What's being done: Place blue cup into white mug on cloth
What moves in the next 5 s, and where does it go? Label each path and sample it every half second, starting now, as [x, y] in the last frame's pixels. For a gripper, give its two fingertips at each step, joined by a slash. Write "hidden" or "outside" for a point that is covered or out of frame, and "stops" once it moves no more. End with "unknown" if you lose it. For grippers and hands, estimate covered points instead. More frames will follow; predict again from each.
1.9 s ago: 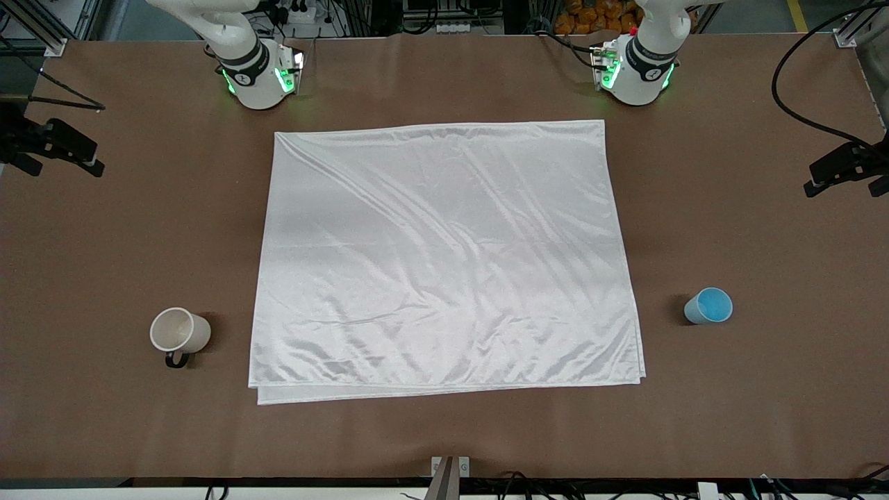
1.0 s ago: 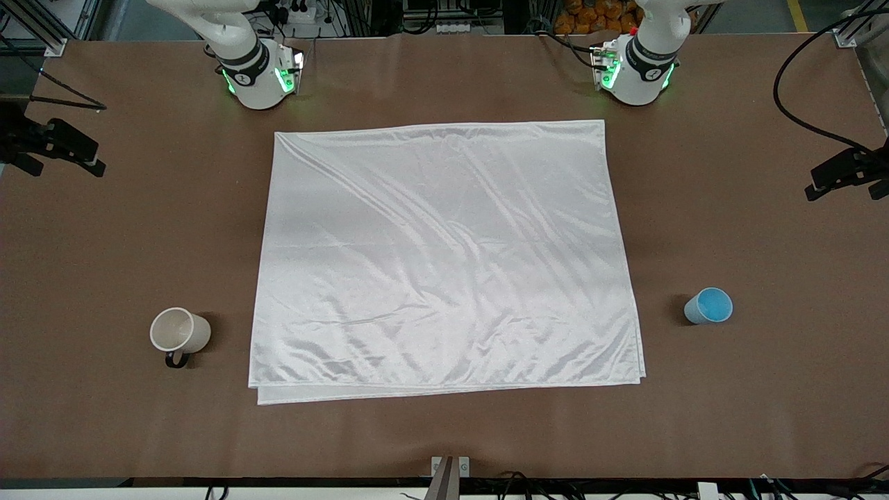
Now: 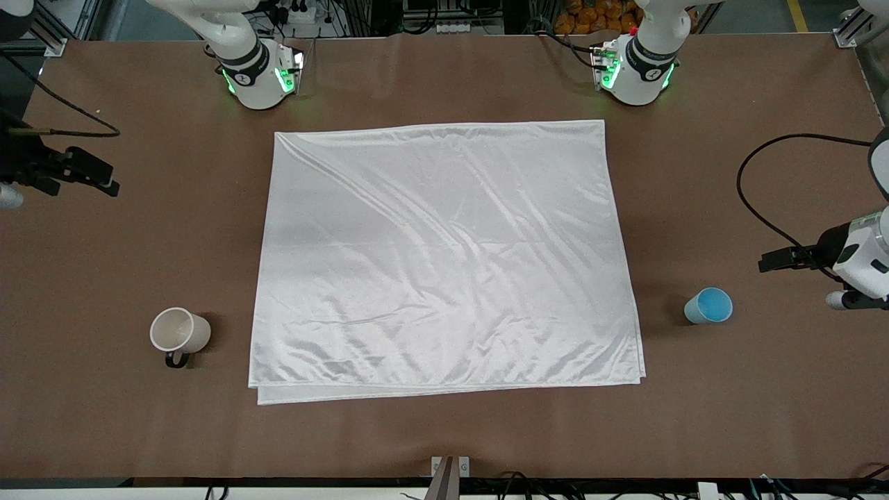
blue cup: [708, 306] [708, 306] [708, 306] [708, 306] [708, 306] [708, 306] [708, 304] [709, 305] [711, 307] [718, 312] [726, 315]
robot's left gripper: [762, 268]/[808, 265] [731, 292]/[772, 289] [712, 303]/[749, 300] [711, 302]/[748, 298] [711, 303]/[746, 299] [716, 304]/[732, 303] [721, 304]/[723, 304] [721, 304]/[723, 304] [722, 305]/[723, 305] [731, 313]/[733, 312] [740, 316]/[742, 316]
robot's right gripper: [61, 191]/[116, 191] [86, 238]/[136, 239] [114, 283]/[159, 285] [124, 311]/[166, 313] [128, 327]/[169, 330] [139, 342]/[178, 344] [142, 349]/[181, 351] [153, 349]/[191, 352] [163, 349]/[194, 351] [174, 356]/[182, 356] [175, 356]/[183, 356]

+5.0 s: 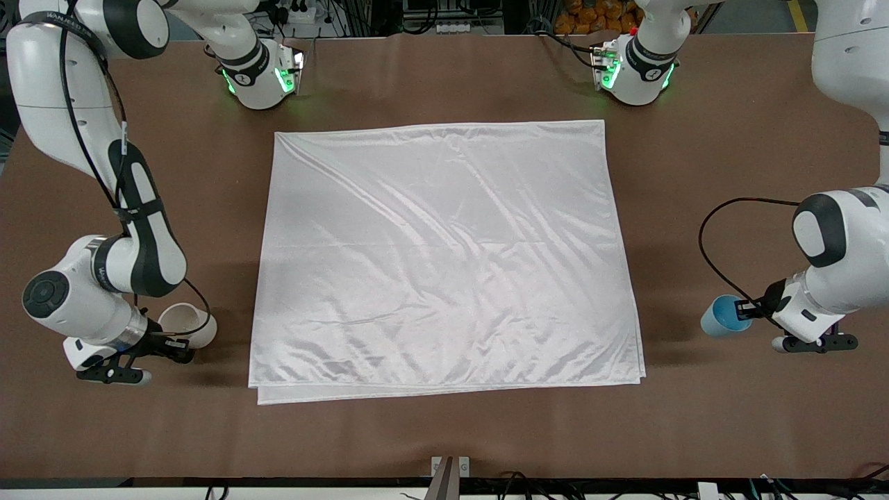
white mug: [187, 326] [186, 322] [195, 315] [259, 305] [323, 287] [366, 270] [397, 259] [409, 259] [415, 262] [419, 266] [421, 267]
blue cup: [726, 315] [742, 312] [751, 307] [750, 302] [737, 297] [717, 295] [695, 293] [663, 290] [631, 286] [591, 282] [552, 283]
robot's left gripper: [740, 316]/[742, 316] [758, 313]/[759, 313] [767, 308]/[769, 308] [778, 299]/[779, 299] [756, 299]/[758, 299] [734, 298]/[736, 298] [715, 297]/[717, 297] [673, 291]/[675, 291] [649, 288]/[651, 288] [606, 282]/[608, 282] [570, 284]/[572, 284]
robot's right gripper: [175, 356]/[183, 356] [175, 351]/[183, 352] [186, 346]/[195, 346] [237, 341]/[245, 342] [318, 319]/[326, 320] [358, 301]/[366, 302] [386, 288]/[394, 289] [401, 290]/[409, 290] [406, 292]/[414, 293] [409, 293]/[417, 294] [401, 290]/[429, 297]

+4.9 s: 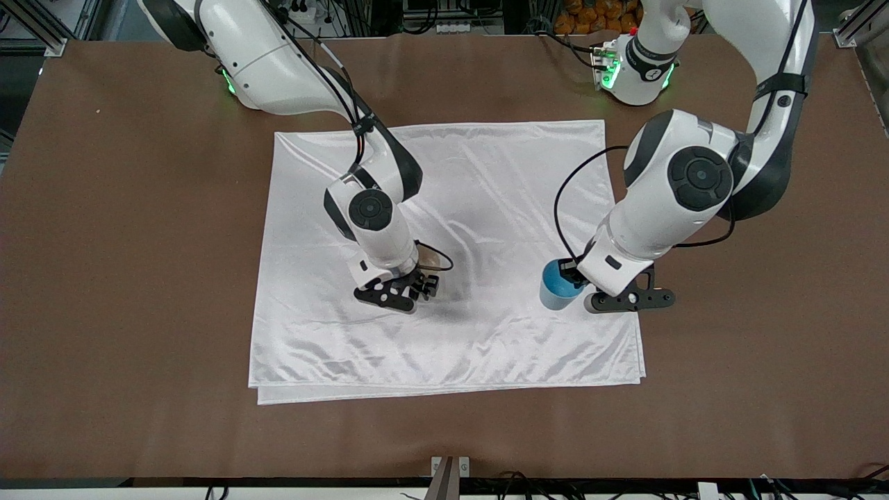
blue cup: [561, 283] [517, 281] [477, 272] [452, 264] [430, 266] [416, 263] stops
robot's left gripper: [576, 283]/[577, 283] [531, 279]/[533, 279] [490, 270]/[492, 270] [466, 257]/[468, 257] [438, 260]/[439, 259] [428, 256]/[429, 255] [429, 255]/[430, 255] [427, 256]/[433, 254] [419, 266]/[451, 256] [452, 292]/[492, 275] [511, 288]/[555, 270]
robot's right gripper: [402, 290]/[426, 296] [367, 306]/[404, 318] [286, 338]/[324, 349] [235, 349]/[274, 356] [211, 335]/[254, 340] [175, 302]/[221, 306] [158, 266]/[208, 269] [132, 227]/[184, 230] [105, 211]/[159, 212] [63, 183]/[120, 185] [78, 183]/[135, 183]

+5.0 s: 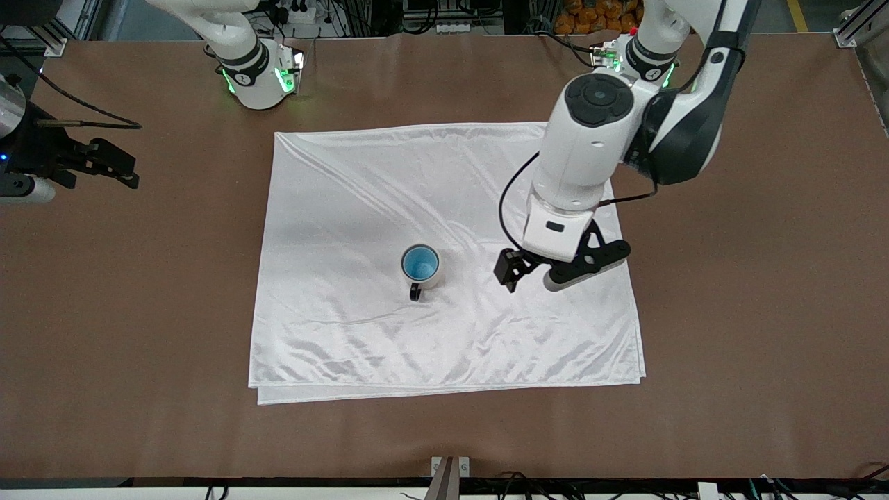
robot's left gripper: [511, 288]/[555, 270] [591, 284]/[640, 268] [609, 278]/[659, 264] [638, 282]/[689, 270] [662, 279]/[714, 267] [679, 279]/[732, 267] [697, 280]/[749, 269] [695, 261]/[747, 251] [712, 249]/[765, 238] [736, 232]/[788, 219] [735, 217]/[788, 206]
robot's right gripper: [78, 183]/[135, 183] [65, 180]/[123, 181] [57, 179]/[115, 179] [54, 178]/[112, 178] [45, 176]/[103, 177] [43, 175]/[101, 176] [46, 175]/[104, 176] stops

